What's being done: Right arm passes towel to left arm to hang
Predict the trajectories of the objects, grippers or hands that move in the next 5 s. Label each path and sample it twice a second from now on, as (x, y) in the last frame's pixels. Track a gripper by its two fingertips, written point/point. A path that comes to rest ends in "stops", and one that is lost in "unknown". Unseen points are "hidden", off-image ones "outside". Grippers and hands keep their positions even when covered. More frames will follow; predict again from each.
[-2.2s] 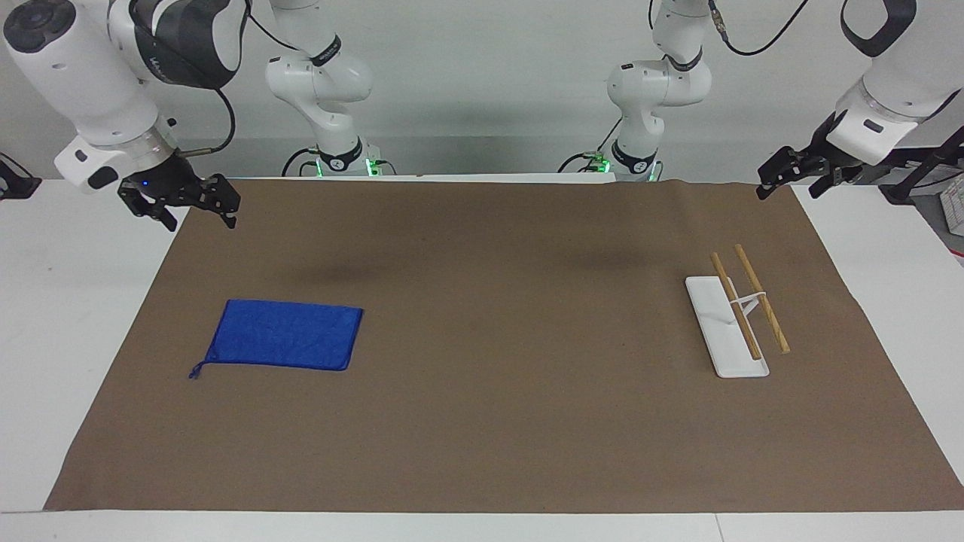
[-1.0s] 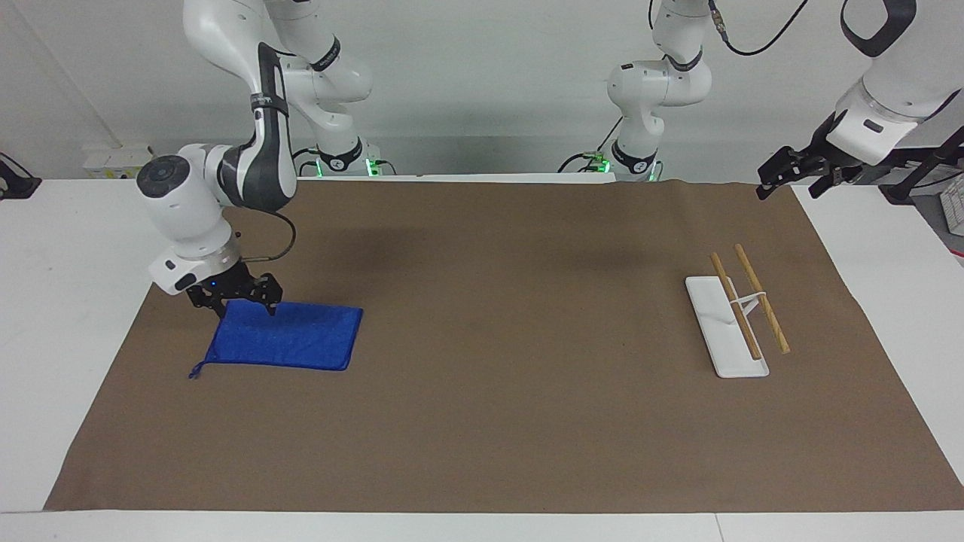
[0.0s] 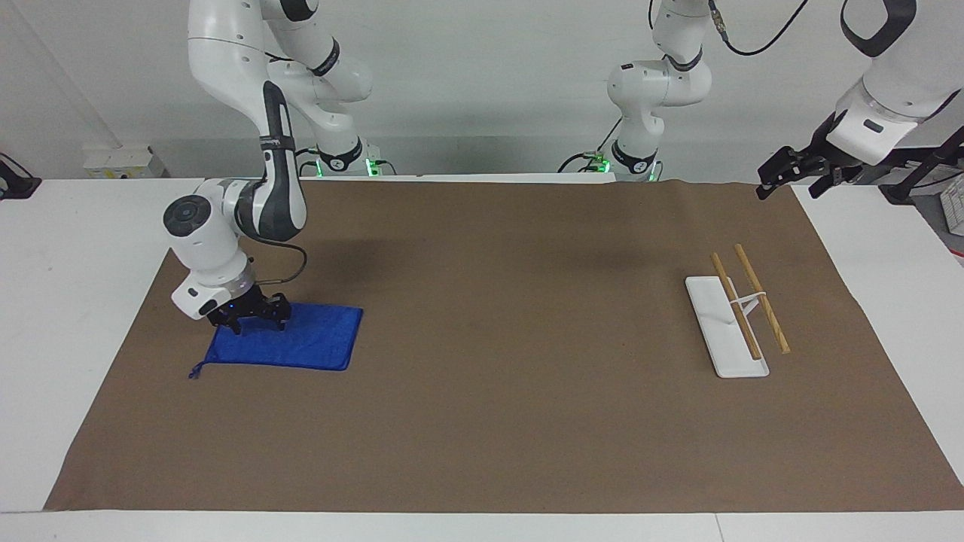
blue towel: (285, 334) (285, 334) (282, 331) (296, 331) (344, 316) (422, 287) (524, 261) (601, 242) (633, 235) stops
robot's left gripper: (763, 195)/(812, 193) (763, 195)/(812, 193) (763, 195)/(812, 193) (763, 195)/(812, 193) (763, 195)/(812, 193) (764, 207)/(803, 191) (728, 236)/(732, 208) (705, 247)/(694, 215) (686, 253)/(670, 222) (679, 256)/(665, 229) (666, 247)/(664, 244)
robot's right gripper: (241, 333)/(282, 329) (244, 334)/(281, 330) (255, 334)/(269, 333) (272, 328)/(277, 328) (320, 300)/(325, 301) (413, 271)/(418, 273) (518, 245)/(523, 247) (596, 226)/(600, 228) (628, 216)/(631, 218) stops

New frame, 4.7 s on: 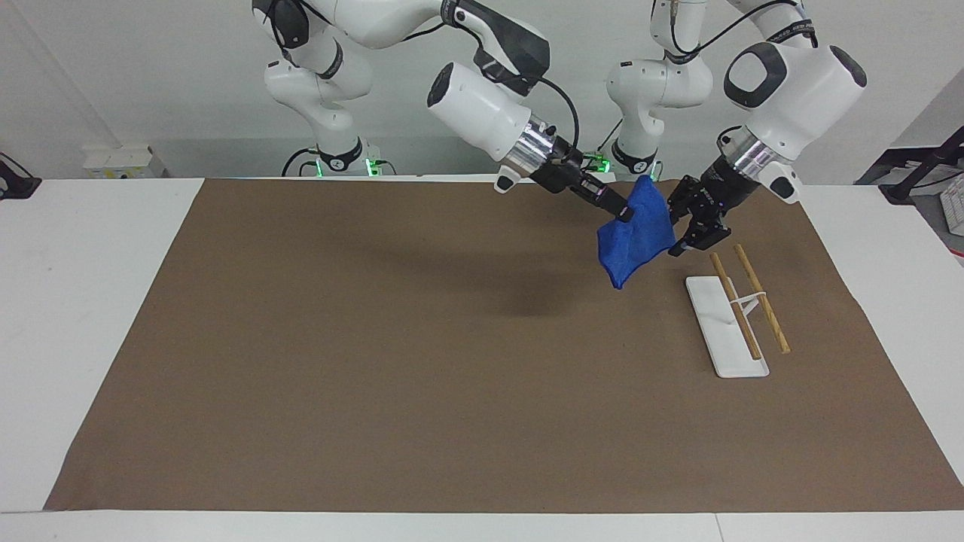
blue towel: (636, 233) (637, 233) (637, 233) (641, 266) (649, 287) (672, 278) (697, 283) (715, 290) (737, 295) (756, 301) (764, 305)
robot's left gripper: (674, 255)/(662, 232) (666, 246)/(665, 245) (666, 246)/(666, 245) (673, 252)/(672, 251) (695, 264)/(694, 263) (704, 256)/(705, 256) (717, 259)/(718, 258) (743, 270)/(744, 270) (780, 275)/(781, 275) (806, 282)/(807, 282) (820, 288)/(823, 289)
robot's right gripper: (628, 217)/(631, 219) (628, 217)/(632, 219) (628, 217)/(632, 219) (617, 213)/(635, 221) (560, 257)/(594, 250) (440, 293)/(479, 283) (282, 277)/(328, 275) (212, 231)/(261, 232) (208, 224)/(258, 225) stops

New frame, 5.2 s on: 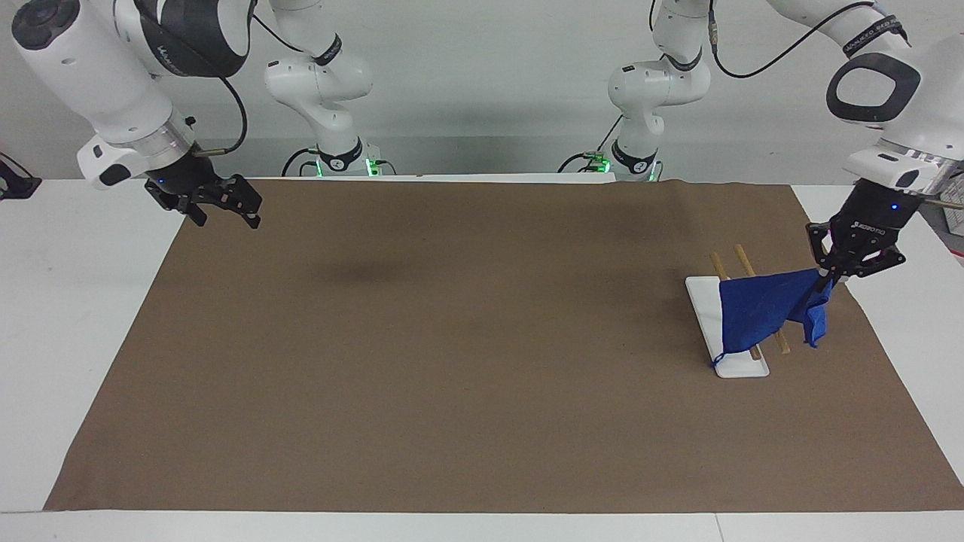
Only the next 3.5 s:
blue towel: (767, 307) (765, 308) (764, 306) (751, 310) (743, 313) stops
robot's left gripper: (823, 289)/(826, 290) (825, 289)/(828, 290) (825, 281)/(827, 281) (825, 268)/(828, 269) (804, 253)/(847, 272) (789, 228)/(841, 236) (750, 195)/(800, 195) (750, 197)/(800, 197)
robot's right gripper: (206, 224)/(255, 226) (198, 224)/(250, 226) (196, 224)/(248, 226) (196, 224)/(248, 226) (196, 224)/(248, 226) (195, 224)/(247, 226) (186, 222)/(238, 226) (183, 220)/(234, 223)

